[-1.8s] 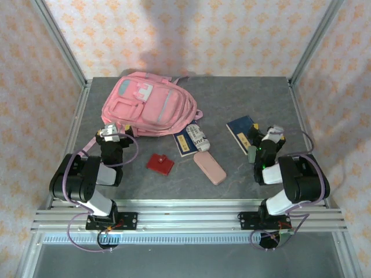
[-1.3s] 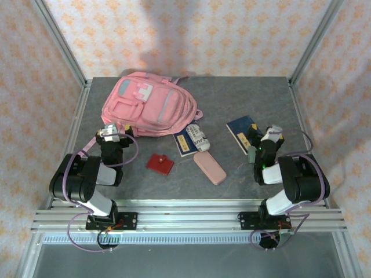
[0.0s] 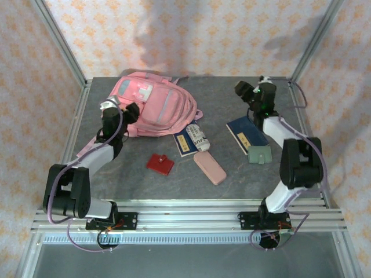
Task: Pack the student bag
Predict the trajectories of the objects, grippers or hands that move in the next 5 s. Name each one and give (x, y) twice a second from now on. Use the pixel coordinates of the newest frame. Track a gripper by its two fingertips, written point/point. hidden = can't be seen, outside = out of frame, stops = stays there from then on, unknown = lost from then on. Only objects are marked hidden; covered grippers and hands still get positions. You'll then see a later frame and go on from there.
pink backpack: (150, 105) (150, 105) (148, 105) (158, 104) (166, 104) (165, 106) (164, 108) (163, 110) (164, 106) (166, 103) (163, 103)
red wallet: (160, 164) (160, 164) (160, 164) (160, 164) (160, 164) (160, 164) (160, 164) (160, 164) (154, 168) (150, 170) (150, 170)
robot's left gripper: (123, 109)/(134, 104) (135, 132)/(144, 127) (140, 139)/(145, 137) (141, 136)/(145, 134) (132, 120)/(136, 117) (122, 125)/(129, 119) (139, 142)/(148, 136) (153, 149)/(161, 144) (141, 142)/(146, 138) (124, 122)/(130, 117) (127, 107)/(136, 101)
robot's right gripper: (239, 84)/(248, 90) (194, 103)/(203, 108) (191, 104)/(191, 104) (194, 105)/(194, 106) (181, 119)/(181, 119) (174, 132)/(184, 134) (196, 90)/(206, 95) (194, 91)/(198, 94) (195, 95)/(195, 95) (183, 106)/(183, 106) (171, 114)/(177, 119)

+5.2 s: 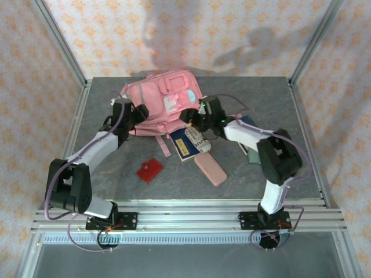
pink backpack: (160, 103) (159, 103) (157, 103) (161, 96) (161, 96) (159, 96) (158, 98) (163, 99) (169, 100) (175, 101) (177, 101)
robot's left gripper: (134, 114)/(144, 109) (145, 136)/(154, 132) (150, 134)/(158, 130) (150, 133)/(158, 130) (157, 122)/(166, 121) (159, 116)/(159, 116) (151, 121)/(151, 121) (140, 125)/(140, 125) (158, 128)/(158, 128) (166, 128)/(166, 128) (171, 129)/(171, 129)
robot's right gripper: (180, 117)/(188, 122) (198, 111)/(206, 117) (194, 115)/(194, 115) (194, 93)/(194, 93) (192, 95)/(192, 95) (191, 95)/(191, 96) (190, 99)/(190, 99) (201, 99)/(201, 99) (211, 94)/(216, 102) (192, 114)/(199, 124) (176, 122)/(180, 133)

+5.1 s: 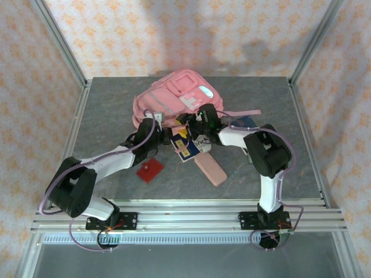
pink backpack: (177, 101) (177, 101) (185, 106) (173, 103) (179, 103) (183, 101) (183, 101) (182, 100) (185, 102) (183, 101) (171, 103)
white pouch with black lettering: (199, 140) (199, 140) (203, 139) (201, 139) (202, 139) (206, 137) (206, 137) (206, 137) (214, 140) stops
robot's left gripper: (171, 130)/(171, 130) (163, 130)/(163, 130) (142, 125)/(142, 125) (137, 128)/(137, 128) (158, 132)/(158, 132) (176, 128)/(176, 128) (178, 129)/(178, 129) (177, 132)/(177, 132) (157, 128)/(157, 128) (144, 118)/(144, 118) (134, 123)/(134, 123)
robot's right gripper: (175, 121)/(179, 131) (177, 125)/(178, 125) (190, 123)/(191, 124) (184, 110)/(185, 110) (199, 109)/(201, 112) (207, 103)/(213, 111) (186, 130)/(192, 138) (186, 130)/(186, 131) (198, 130)/(199, 131) (198, 127)/(198, 128) (196, 126)/(196, 127)

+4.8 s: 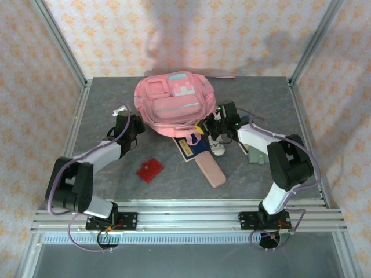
pink backpack: (174, 103) (165, 103) (160, 104) (160, 104) (156, 104) (150, 104) stops
white pouch with black lettering: (215, 141) (215, 141) (215, 141) (215, 141) (215, 141) (215, 141) (215, 141) (215, 141) (217, 140) (219, 140) (223, 139)
robot's left gripper: (137, 121)/(137, 121) (128, 122)/(128, 122) (117, 124)/(125, 119) (138, 116)/(151, 112) (136, 127)/(144, 124) (127, 132)/(135, 128) (134, 128)/(146, 123) (168, 147)/(180, 144) (174, 155)/(186, 153) (176, 154)/(183, 153) (180, 153)/(184, 152)
robot's right gripper: (197, 127)/(197, 127) (185, 121)/(186, 121) (182, 126)/(183, 126) (181, 128)/(181, 128) (183, 131)/(183, 131) (175, 124)/(176, 124) (175, 124)/(185, 127) (192, 134)/(202, 136) (199, 134)/(209, 136) (198, 136)/(207, 137) (197, 140)/(205, 141)

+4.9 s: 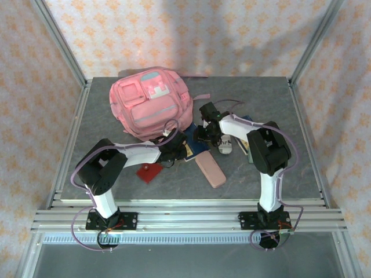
blue book with yellow label: (190, 142) (189, 141) (189, 137) (199, 126) (198, 114) (182, 113) (178, 114) (178, 111) (178, 107) (200, 104) (218, 102)
robot's left gripper: (178, 153)/(183, 152) (182, 153)/(184, 153) (183, 151)/(184, 151) (177, 149)/(186, 147) (163, 121)/(174, 114) (171, 112)/(178, 108) (169, 111)/(170, 111) (164, 108)/(164, 108) (167, 108)/(164, 105) (155, 109)/(167, 103) (151, 111)/(167, 115)
robot's right gripper: (197, 140)/(206, 141) (198, 140)/(204, 141) (189, 148)/(193, 150) (197, 143)/(199, 143) (201, 131)/(202, 131) (185, 134)/(186, 134) (187, 132)/(188, 133) (187, 122)/(190, 123) (188, 120)/(188, 120) (218, 113)/(219, 114) (222, 115)/(223, 116)

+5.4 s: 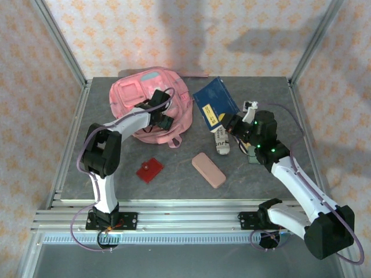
blue book with yellow label: (216, 104) (215, 106) (215, 111) (206, 120) (185, 124) hidden hidden hidden hidden hidden hidden
robot's left gripper: (151, 115)/(166, 122) (151, 115)/(164, 122) (159, 117)/(159, 117) (151, 91)/(151, 91) (149, 88)/(149, 88) (150, 83)/(150, 83) (151, 84)/(151, 84) (152, 86)/(152, 86) (150, 92)/(150, 92) (156, 104)/(165, 105) (162, 121)/(174, 120)
robot's right gripper: (221, 116)/(221, 117) (220, 118)/(220, 118) (220, 123)/(221, 123) (211, 130)/(211, 131) (191, 131)/(192, 132) (170, 109)/(170, 109) (148, 97)/(151, 102) (161, 115)/(167, 121) (184, 123)/(192, 127) (235, 123)/(243, 129) (234, 128)/(241, 134)

